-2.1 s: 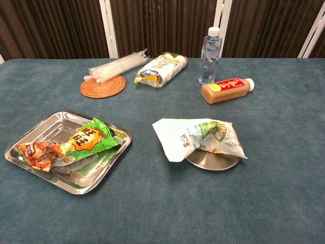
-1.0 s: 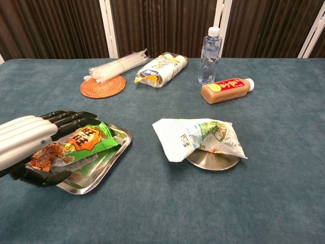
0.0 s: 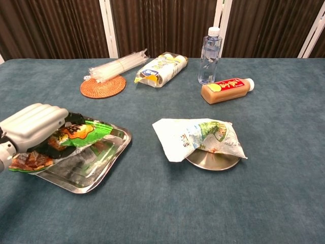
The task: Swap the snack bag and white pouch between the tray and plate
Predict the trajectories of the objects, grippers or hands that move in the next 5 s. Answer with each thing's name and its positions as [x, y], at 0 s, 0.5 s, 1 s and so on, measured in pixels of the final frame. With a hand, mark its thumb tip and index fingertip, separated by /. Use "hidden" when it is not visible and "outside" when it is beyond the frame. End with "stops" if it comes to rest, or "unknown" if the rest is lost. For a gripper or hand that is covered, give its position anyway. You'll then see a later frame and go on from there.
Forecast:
green and orange snack bag: [61, 145] [88, 108] [129, 89] [151, 98] [156, 107] stops
white printed pouch: [197, 138] [197, 138] [197, 138] [197, 138] [197, 138] [197, 138] [197, 140] [196, 143] [181, 154] [154, 188] [174, 203]
left robot hand: [74, 148]/[83, 124] [100, 110]/[106, 84] [138, 91]/[146, 68] [157, 93]/[172, 64] outside outside outside outside outside outside outside
right robot hand: outside outside outside outside outside [253, 149]/[234, 90] [219, 152]/[213, 121] [203, 149]/[206, 127] [186, 158]/[185, 133] [167, 180]/[159, 152] [194, 155]/[168, 101]

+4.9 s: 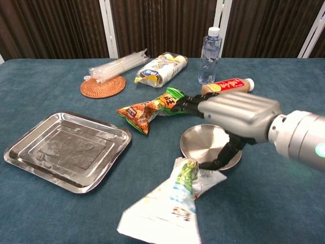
green and orange snack bag: [156, 108] [156, 108] [155, 110] [164, 114] [172, 94] [231, 101] [214, 133] [215, 136] stops
white printed pouch: [172, 202] [185, 206] stops
round steel plate: [211, 147] [211, 147] [211, 147] [213, 154] stops
left robot hand: outside outside outside outside outside outside outside outside [0, 158]/[22, 101] [83, 219]/[139, 169] [130, 232]/[195, 190]
right robot hand: [200, 166]/[172, 109] [172, 114]/[153, 69] [155, 115]/[142, 89] [150, 120]/[146, 101] [156, 92]/[154, 69] [214, 103]/[206, 77] [203, 130]/[188, 112] [210, 142]/[183, 93] [307, 134]/[288, 62] outside outside

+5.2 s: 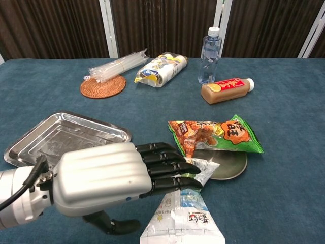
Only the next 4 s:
white printed pouch: [183, 206] [190, 207] [190, 208] [181, 209] [167, 205] [136, 194] [109, 141] [92, 130] [62, 147]
left robot hand: [139, 224]/[201, 186] [150, 221]/[209, 187] [158, 220]/[209, 190] [157, 220]/[188, 202] [148, 215]/[176, 193] [129, 195]/[151, 171] [105, 141]/[121, 120] [89, 129]/[114, 102] [48, 139]/[89, 104]

